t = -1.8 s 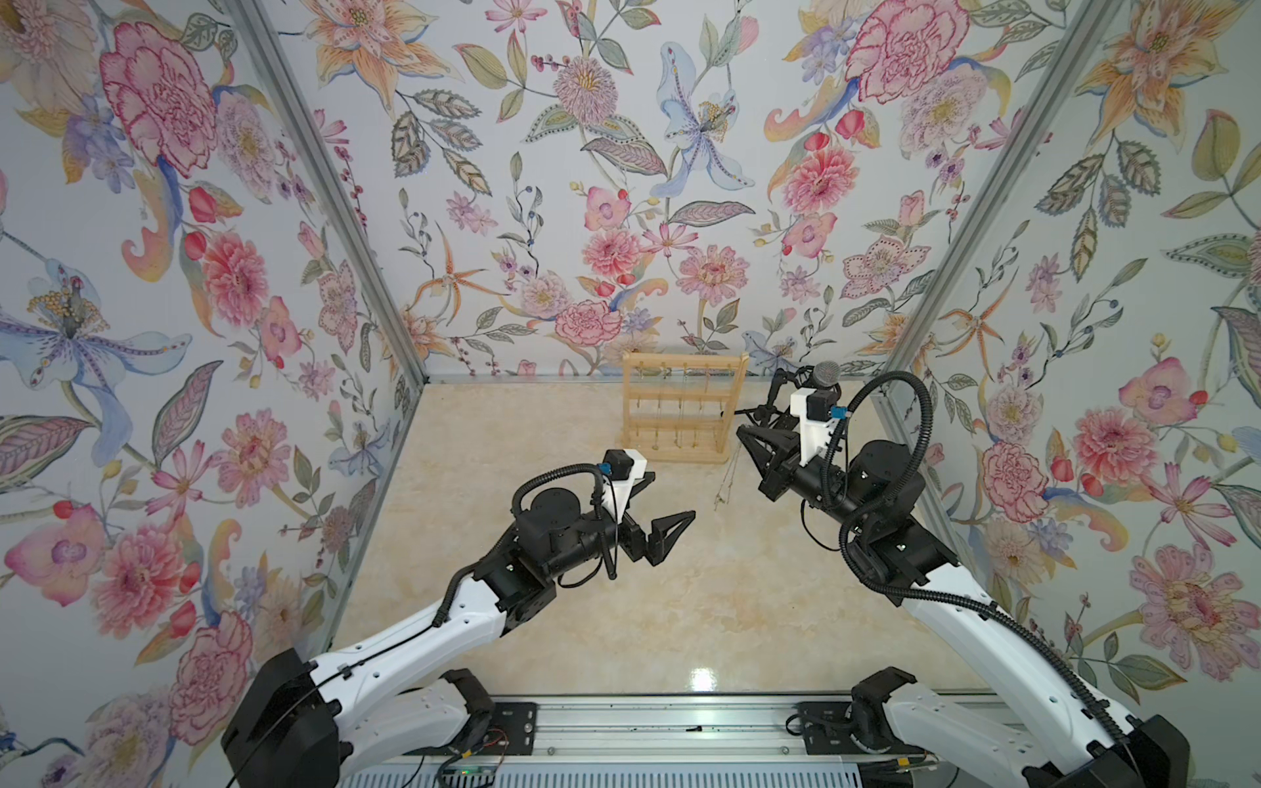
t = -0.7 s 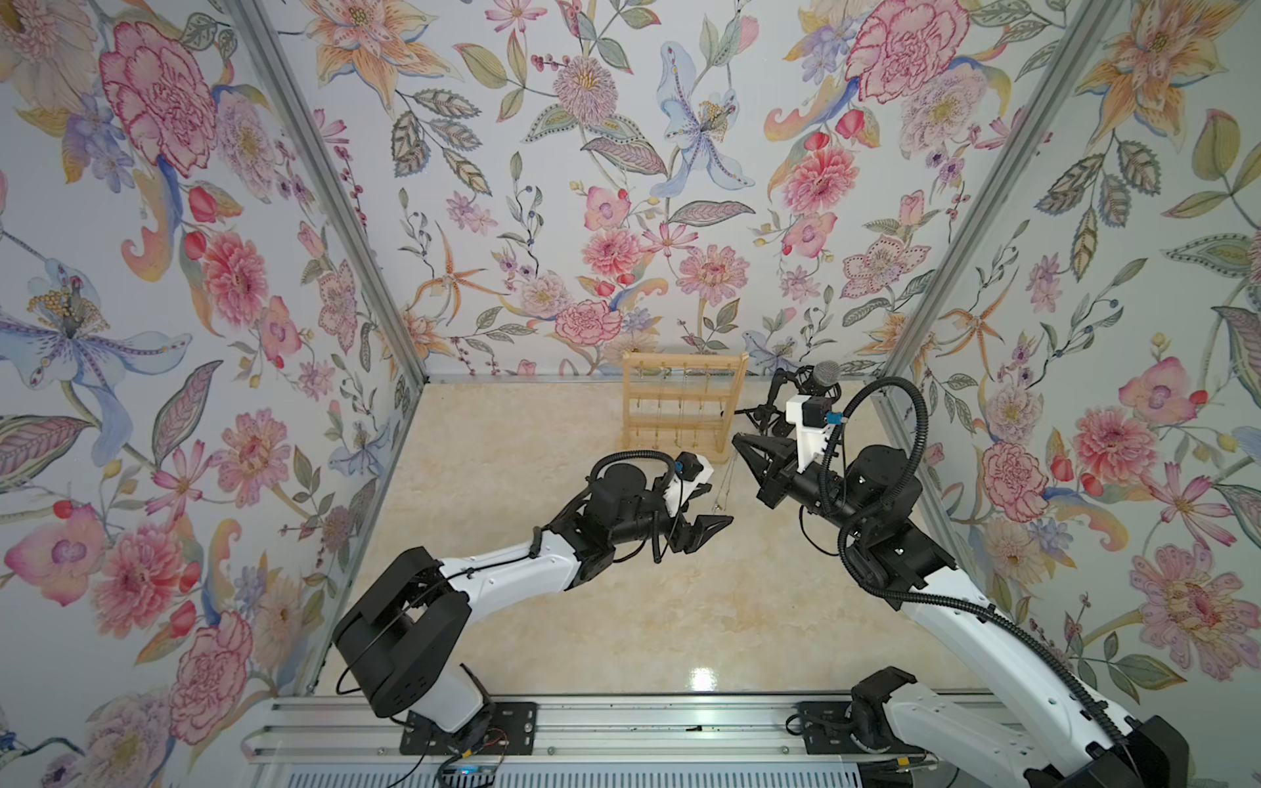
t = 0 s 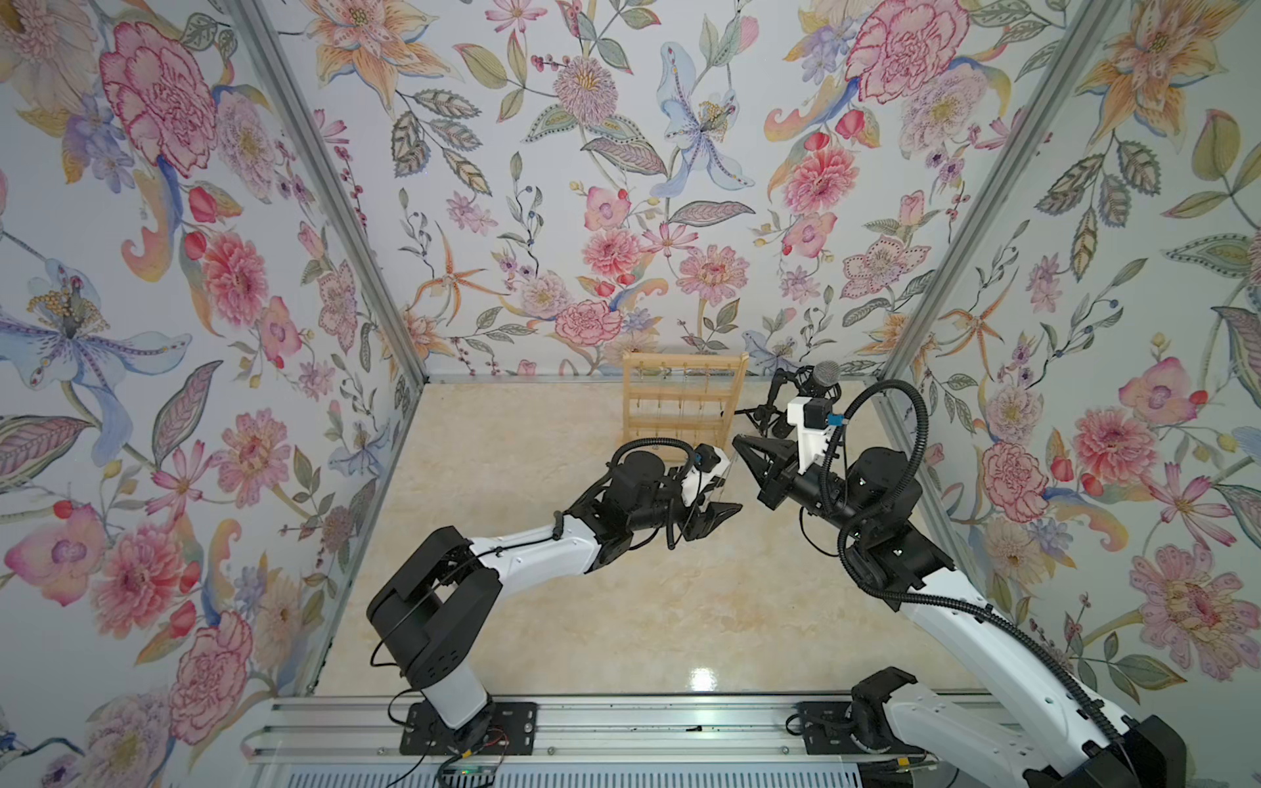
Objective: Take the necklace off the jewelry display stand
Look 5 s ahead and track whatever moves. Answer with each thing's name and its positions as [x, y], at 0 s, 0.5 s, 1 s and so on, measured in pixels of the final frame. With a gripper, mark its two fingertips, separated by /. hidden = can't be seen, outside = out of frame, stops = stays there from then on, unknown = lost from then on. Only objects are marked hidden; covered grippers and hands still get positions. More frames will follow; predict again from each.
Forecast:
thin chain necklace with pendants: [733, 483] [733, 487] [733, 489] [733, 489] [731, 489] [721, 491] [698, 509] [662, 531] [630, 558] [610, 572] [597, 587]
robot's left gripper: [726, 484]/[741, 508] [734, 489]/[743, 503] [739, 492]/[742, 497] [740, 493]/[741, 494] [737, 495]/[737, 496] [723, 500]/[723, 501] [702, 514]/[702, 514] [675, 536]/[676, 537] [639, 566]/[640, 567] [615, 591]/[616, 592] [602, 614]/[603, 614]
robot's right gripper: [734, 440]/[735, 440] [737, 440]/[738, 439] [736, 441]/[738, 440] [736, 441]/[737, 440] [735, 442]/[737, 441] [732, 445]/[733, 444] [709, 459]/[710, 458] [660, 484]/[661, 483] [622, 505]/[623, 504] [604, 521]/[605, 520] [590, 536]/[591, 534]

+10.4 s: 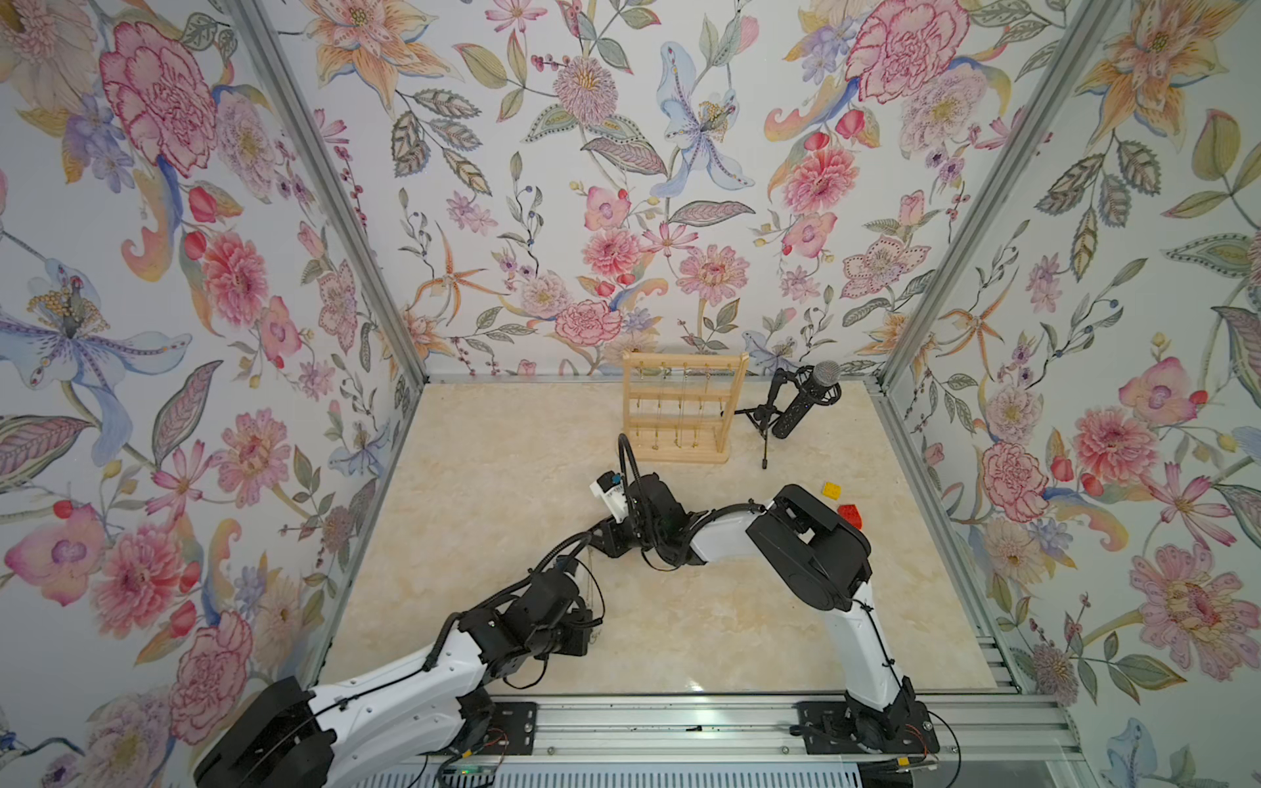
robot's left gripper: [589, 627]/[590, 627] [588, 628]/[589, 628] [588, 628]/[589, 628] [588, 628]/[589, 628] [588, 628]/[589, 628] [587, 629]/[588, 629] [587, 629]/[588, 629] [586, 629]/[587, 629] [590, 591]/[604, 593] [587, 531]/[625, 540] [608, 476]/[658, 490]
robot's right gripper: [582, 538]/[587, 535] [589, 535]/[592, 533] [588, 550]/[589, 549] [585, 550]/[588, 547] [581, 553]/[584, 550] [591, 536]/[592, 536] [591, 528]/[596, 525] [594, 530]/[605, 524] [615, 502]/[629, 495] [710, 464]/[728, 458] [765, 464]/[778, 464]

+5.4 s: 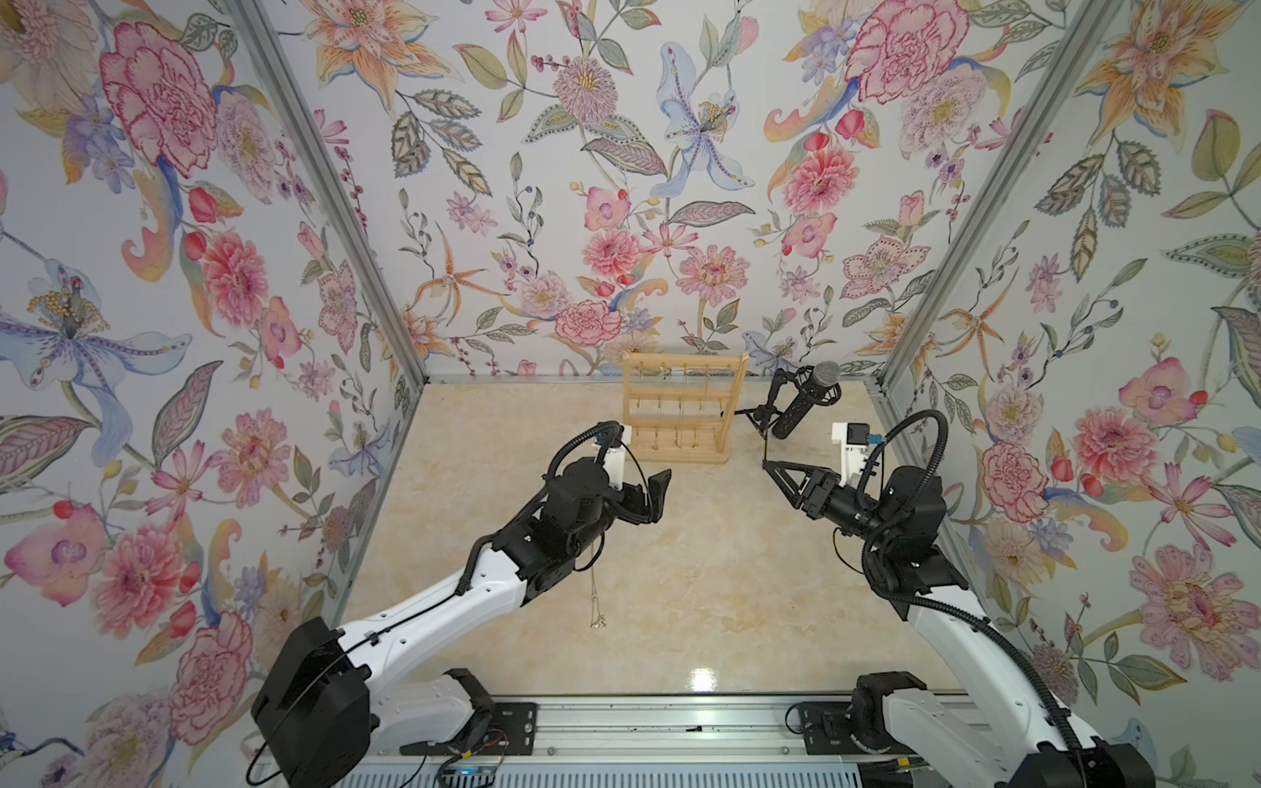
robot's left gripper: [618, 458]/[668, 472] [608, 476]/[657, 487] stops
robot's right gripper: [767, 465]/[777, 465] [727, 421]/[739, 419] [708, 390]/[721, 390] [703, 389]/[715, 388] [708, 381]/[718, 380] [705, 379]/[714, 378] [701, 388]/[711, 387] stops

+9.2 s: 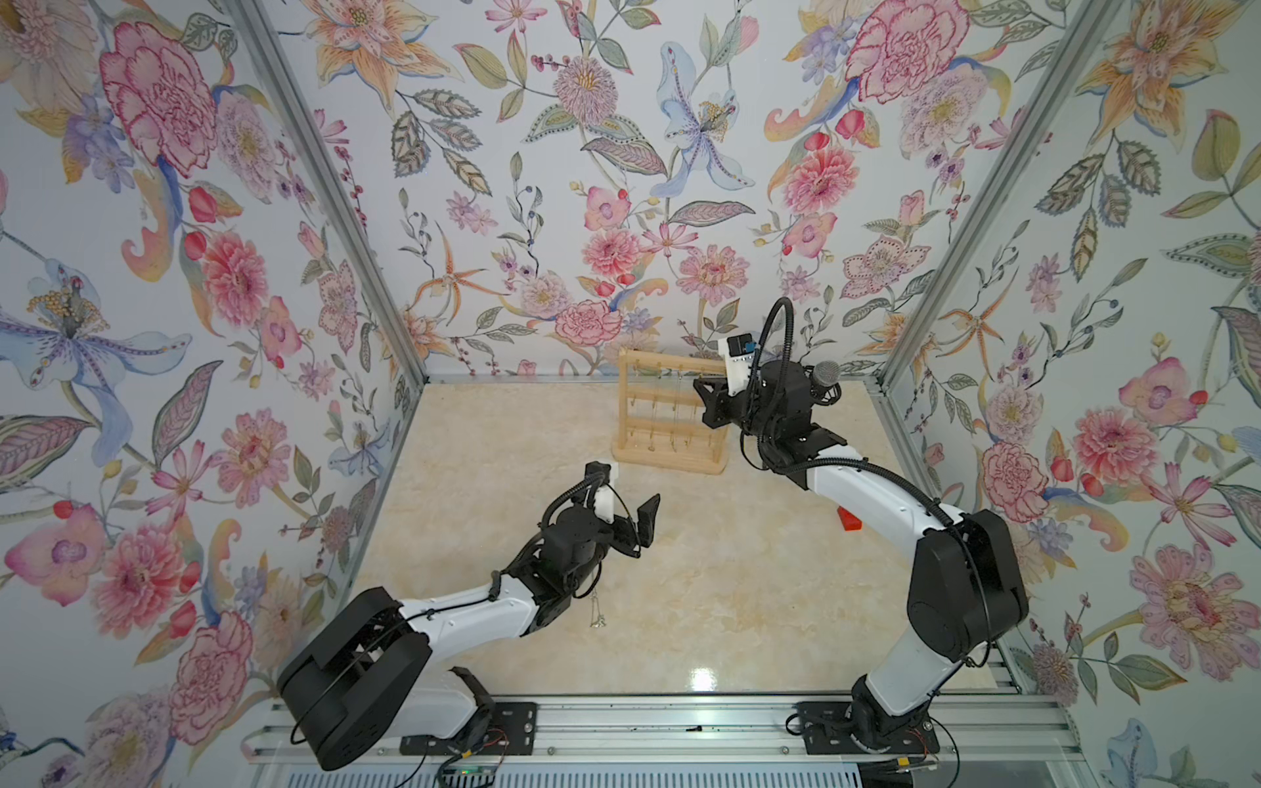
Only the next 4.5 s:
thin gold necklace: [694, 408] [696, 406] [696, 404] [696, 415] [697, 429] [690, 452] [689, 481] [686, 495] stops
robot's left gripper: [611, 483]/[657, 497] [611, 483]/[657, 497] [611, 483]/[657, 496] [608, 479]/[656, 492] [600, 467]/[649, 487] [612, 479]/[654, 518] [632, 484]/[670, 526] [669, 486]/[695, 528] [688, 490]/[704, 518] [698, 501]/[702, 509]
robot's right gripper: [694, 381]/[695, 381] [699, 371]/[700, 371] [698, 366]/[699, 366] [693, 356]/[694, 356] [698, 371]/[698, 371] [698, 413]/[699, 412] [698, 441]/[698, 440] [691, 452]/[691, 452] stops

